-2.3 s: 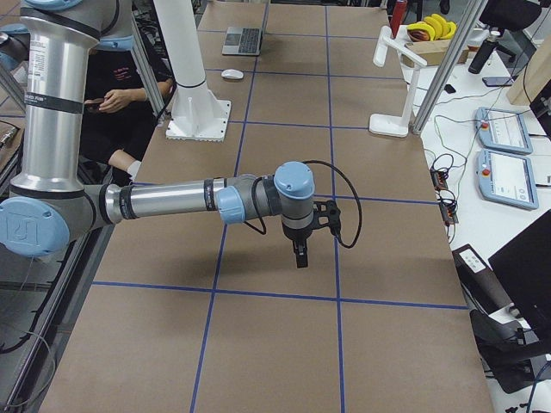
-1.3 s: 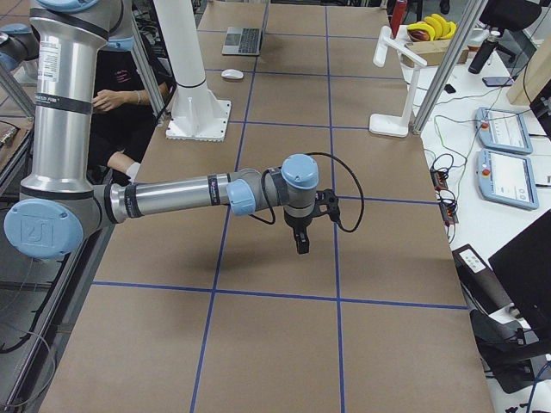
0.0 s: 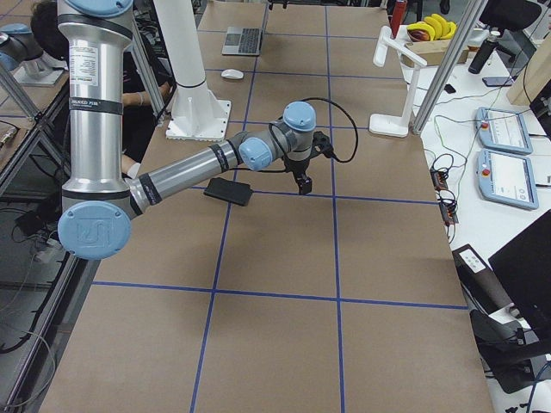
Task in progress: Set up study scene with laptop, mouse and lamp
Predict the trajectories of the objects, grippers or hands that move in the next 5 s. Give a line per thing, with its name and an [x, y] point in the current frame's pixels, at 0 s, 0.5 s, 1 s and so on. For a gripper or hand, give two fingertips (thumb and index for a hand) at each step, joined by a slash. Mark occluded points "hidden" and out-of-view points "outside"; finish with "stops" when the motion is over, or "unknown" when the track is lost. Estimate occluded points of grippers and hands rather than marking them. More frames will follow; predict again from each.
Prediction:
robot's left gripper: [281, 8]/[268, 9] [276, 13]/[262, 13] [273, 18]/[258, 17] [272, 19]/[257, 16] [271, 19]/[258, 16] [267, 18]/[259, 16] [264, 18]/[261, 17] [264, 15]/[263, 15] [264, 13]/[263, 13] [264, 13]/[263, 12] [267, 9]/[267, 9]

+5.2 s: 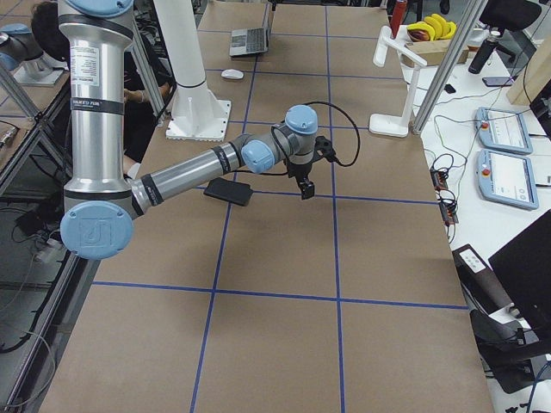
grey laptop: [251, 40] [260, 44] [271, 52] [282, 63] [293, 73] [300, 80] [305, 84] [310, 88] [312, 91] stops
seated person's hand: [121, 90]/[117, 96] [121, 92]/[118, 97] [121, 91]/[116, 97] [119, 90]/[114, 96] [118, 88]/[112, 94] [116, 90]/[109, 96] [113, 92]/[107, 98] [109, 95]/[104, 101] stops
robot's left gripper: [271, 9]/[270, 9] [282, 10]/[281, 10] [300, 11]/[299, 11] [318, 17]/[317, 17] [318, 30]/[317, 30] [323, 41]/[322, 41] [331, 45]/[330, 45] [333, 59]/[332, 59] [334, 62]/[333, 63] [333, 64]/[332, 64] [334, 67]/[332, 68]
robot's right gripper: [292, 177]/[304, 197] [294, 176]/[306, 196] [298, 178]/[309, 199] [300, 182]/[310, 204] [303, 185]/[313, 207] stops

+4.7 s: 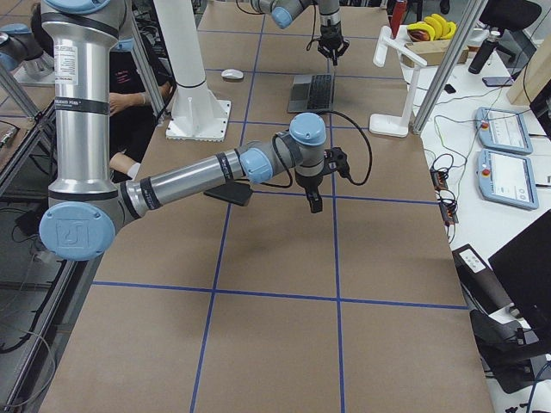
seated person's hand: [107, 97]/[102, 103] [107, 97]/[102, 103] [107, 97]/[102, 103] outside outside outside outside outside outside outside [96, 102]/[91, 107]
robot's left gripper: [334, 66]/[332, 66] [335, 67]/[332, 68] [337, 62]/[324, 64] [320, 52]/[301, 55] [291, 34]/[278, 40] [273, 37]/[266, 45] [267, 44]/[260, 53] stops
robot's right gripper: [305, 186]/[314, 210] [306, 186]/[314, 210] [303, 185]/[311, 209] [291, 164]/[292, 188] [269, 144]/[267, 165] [251, 151]/[249, 172] [244, 165]/[240, 186] [239, 176]/[235, 196] [233, 181]/[230, 200] [228, 185]/[225, 203] [226, 189]/[224, 204]

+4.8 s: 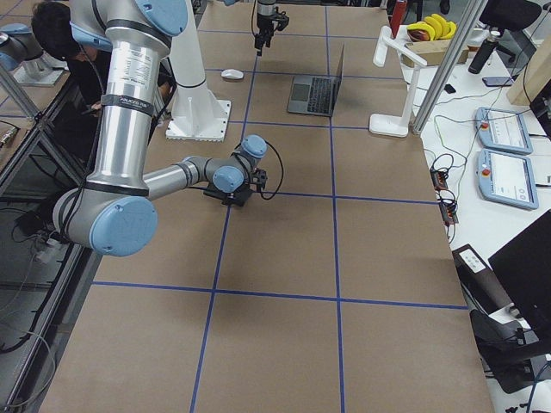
robot's right gripper: [226, 188]/[224, 203] [226, 192]/[225, 205] [227, 195]/[225, 204] [226, 199]/[226, 202] [226, 197]/[226, 200] [228, 194]/[226, 204] [229, 194]/[226, 207] [228, 197]/[227, 204] [228, 199]/[228, 202] [236, 193]/[234, 203] [245, 187]/[242, 200]

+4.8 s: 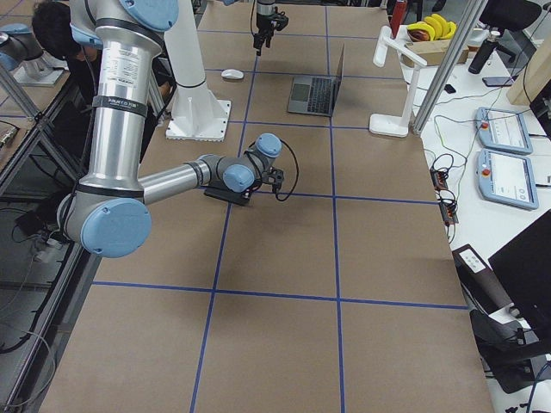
black mouse pad: [228, 191] [228, 191] [228, 191] [228, 191] [228, 191] [228, 191] [228, 192] [227, 192] [227, 190] [230, 187] [251, 175]
robot's right gripper: [244, 189]/[241, 201] [246, 186]/[243, 200] [245, 189]/[242, 203] [247, 189]/[244, 202] [246, 190]/[243, 203] [245, 191]/[242, 203] [242, 190]/[240, 203] [241, 192]/[238, 202] [238, 195]/[238, 197] [240, 191]/[240, 192] [258, 177]/[258, 178]

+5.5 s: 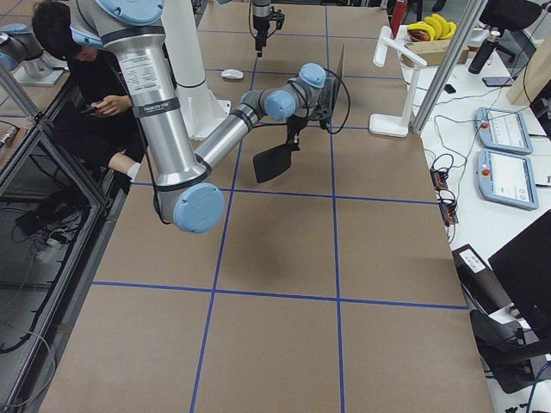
black mouse pad: [273, 162] [286, 137] [299, 113] [310, 100] [318, 114] [326, 128] [331, 138] stops
robot's left gripper: [262, 46]/[258, 56] [257, 49]/[254, 59] [256, 51]/[254, 60] [257, 56]/[256, 66] [257, 57]/[256, 67] [258, 58]/[256, 67] [257, 58]/[255, 68] [248, 60]/[246, 70] [238, 62]/[235, 71] [234, 65]/[231, 74] [231, 67]/[228, 76]
robot's right gripper: [287, 145]/[287, 146] [307, 112]/[307, 113] [321, 88]/[322, 89] [322, 82]/[322, 83] [320, 79]/[324, 87] [320, 77]/[325, 90] [321, 84]/[328, 98] [313, 87]/[321, 101] [313, 92]/[323, 106] stops

